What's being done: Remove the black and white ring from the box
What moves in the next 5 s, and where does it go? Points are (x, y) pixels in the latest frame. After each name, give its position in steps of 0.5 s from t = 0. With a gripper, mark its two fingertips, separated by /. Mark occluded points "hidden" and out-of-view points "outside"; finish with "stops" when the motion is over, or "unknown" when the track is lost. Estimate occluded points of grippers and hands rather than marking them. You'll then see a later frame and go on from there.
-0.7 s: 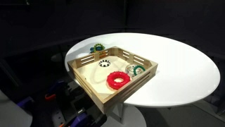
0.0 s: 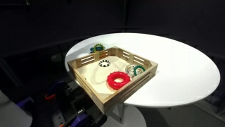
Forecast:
gripper: outside/(70, 4) outside outside/(94, 2) (105, 30)/(101, 26) (106, 41)/(103, 34) (106, 45)/(103, 37) (108, 57)/(104, 48) (109, 64)/(104, 55) (110, 70)/(105, 61) (110, 72)/(105, 63) (111, 72)/(106, 64)

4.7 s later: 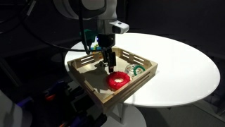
black and white ring: (104, 64) (106, 64) (108, 64) (110, 63) (107, 49) (103, 38) (100, 41) (100, 49) stops
gripper: (111, 72)/(106, 63) (111, 71)/(107, 65) (110, 67)/(110, 66) (112, 67)/(111, 66) (110, 52)/(109, 51) (104, 39)/(103, 39) (102, 39)/(99, 37) (103, 38)/(99, 35) (108, 30)/(100, 27) (113, 17)/(99, 15) (106, 9)/(92, 8)

